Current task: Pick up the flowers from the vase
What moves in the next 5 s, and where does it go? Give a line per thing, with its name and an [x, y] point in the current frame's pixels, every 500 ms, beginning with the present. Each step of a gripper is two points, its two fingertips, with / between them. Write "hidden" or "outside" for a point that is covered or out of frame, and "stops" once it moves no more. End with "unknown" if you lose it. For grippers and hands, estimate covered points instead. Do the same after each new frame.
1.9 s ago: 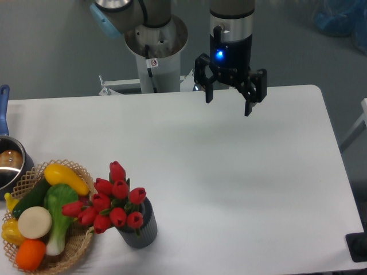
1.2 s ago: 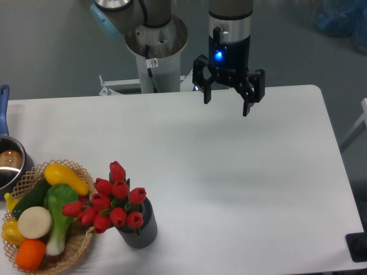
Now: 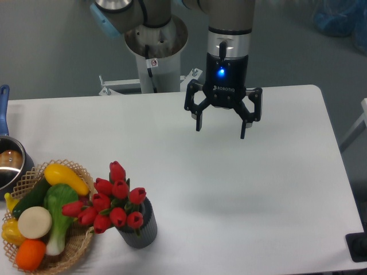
gripper: [240, 137]/[200, 130] [246, 143]/[204, 138] [226, 167]/[188, 155] [201, 184]/[167, 164] [179, 192]/[149, 168] [172, 197]/[143, 171] [161, 205]/[135, 177] [155, 210]/[133, 181] [145, 213]/[124, 183] [142, 218]/[121, 187] [139, 222]/[119, 191]

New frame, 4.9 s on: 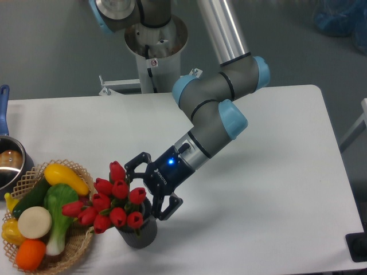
red tulip bouquet: [111, 204] [111, 204] [111, 204] [110, 203] [105, 201] [104, 202] [104, 203] [104, 199] [104, 191] [103, 182] [103, 170]
gripper: [140, 221]/[120, 190] [136, 222]/[117, 191] [134, 221]/[115, 189] [131, 221]/[112, 190] [125, 219]/[111, 196] [122, 218]/[113, 203] [122, 218]/[115, 205] [121, 215]/[114, 202] [120, 208]/[112, 195] [116, 201]/[108, 188] [114, 192]/[106, 178]

